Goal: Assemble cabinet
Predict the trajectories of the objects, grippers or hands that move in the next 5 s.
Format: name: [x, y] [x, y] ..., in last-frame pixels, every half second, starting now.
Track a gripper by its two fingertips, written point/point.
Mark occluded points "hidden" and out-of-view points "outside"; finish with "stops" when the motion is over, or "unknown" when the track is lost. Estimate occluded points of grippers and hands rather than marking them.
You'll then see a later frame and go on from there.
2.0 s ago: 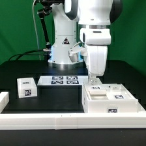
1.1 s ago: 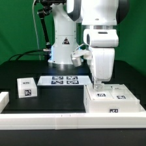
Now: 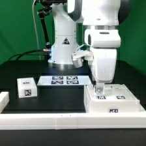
gripper: [99, 93]/[96, 88] [91, 80]/[90, 76] [87, 71]/[94, 70] [84, 71]/[96, 70] [79, 76]/[101, 74] [78, 77]/[103, 74] [88, 86]/[113, 84] [86, 90]/[111, 87] [87, 95]/[112, 93] [88, 99]/[114, 96] [88, 99]/[112, 96]

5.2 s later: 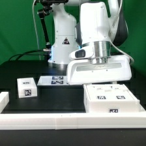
white cabinet body: [111, 99] [105, 98] [105, 97] [106, 94] [108, 91] [110, 90] [110, 89] [111, 89] [113, 91] stops
white cabinet door with handle: [100, 93] [94, 92] [94, 90] [96, 87] [98, 85] [100, 85] [101, 85] [102, 87] [103, 94] stops
gripper: [92, 98]/[110, 97] [99, 98]/[101, 98] [99, 98]/[99, 98] [100, 84]/[100, 84] [103, 73]/[103, 73] [104, 71]/[104, 71] [106, 64]/[106, 64] [107, 61]/[107, 61] [113, 60]/[114, 60] [105, 62]/[120, 59] [70, 69]/[95, 65]

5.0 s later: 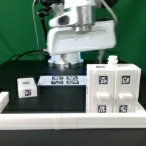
white rectangular cabinet top: [27, 88] [27, 88] [27, 88] [27, 88] [27, 88] [27, 88] [27, 88] [27, 88] [26, 87] [36, 73] [54, 58]
gripper: [70, 69]/[95, 65] [56, 71]/[81, 68] [42, 73]/[67, 69] [22, 78]/[46, 74] [22, 78]/[46, 75] [11, 83]/[35, 79] [13, 86]/[36, 82] [13, 90]/[36, 86] [17, 90]/[32, 87] [25, 76]/[41, 74] [47, 57]/[65, 55]

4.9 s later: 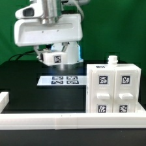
white rectangular cabinet top: [53, 58] [58, 56] [77, 48] [89, 44] [98, 43] [112, 45] [112, 47] [114, 52] [115, 56] [115, 58] [115, 58]
gripper: [44, 59]/[62, 57] [48, 58]/[66, 56] [63, 50]/[81, 48] [77, 48]/[96, 46] [84, 44]/[103, 42] [100, 47]/[120, 43] [100, 51]/[119, 47] [101, 54]/[121, 50] [103, 59]/[122, 55] [102, 61]/[122, 57] [102, 61]/[122, 57]

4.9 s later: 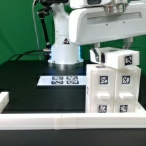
gripper: [102, 61]/[122, 57] [102, 60]/[122, 57] [101, 60]/[124, 57] [102, 59]/[125, 58] [103, 59]/[125, 58] [105, 59]/[122, 60] [110, 58]/[118, 61] [115, 57]/[112, 62] [120, 56]/[115, 62] [124, 43]/[120, 46] [120, 44]/[127, 45]

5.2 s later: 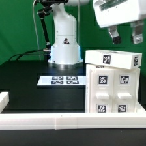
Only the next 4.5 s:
gripper: [118, 43]/[136, 42] [115, 44]/[145, 41] [110, 47]/[145, 41] [110, 48]/[140, 42] [106, 50]/[130, 43] [108, 53]/[126, 46] [104, 59]/[122, 52] [104, 63]/[120, 56] [105, 62]/[119, 56] [101, 62]/[121, 57]

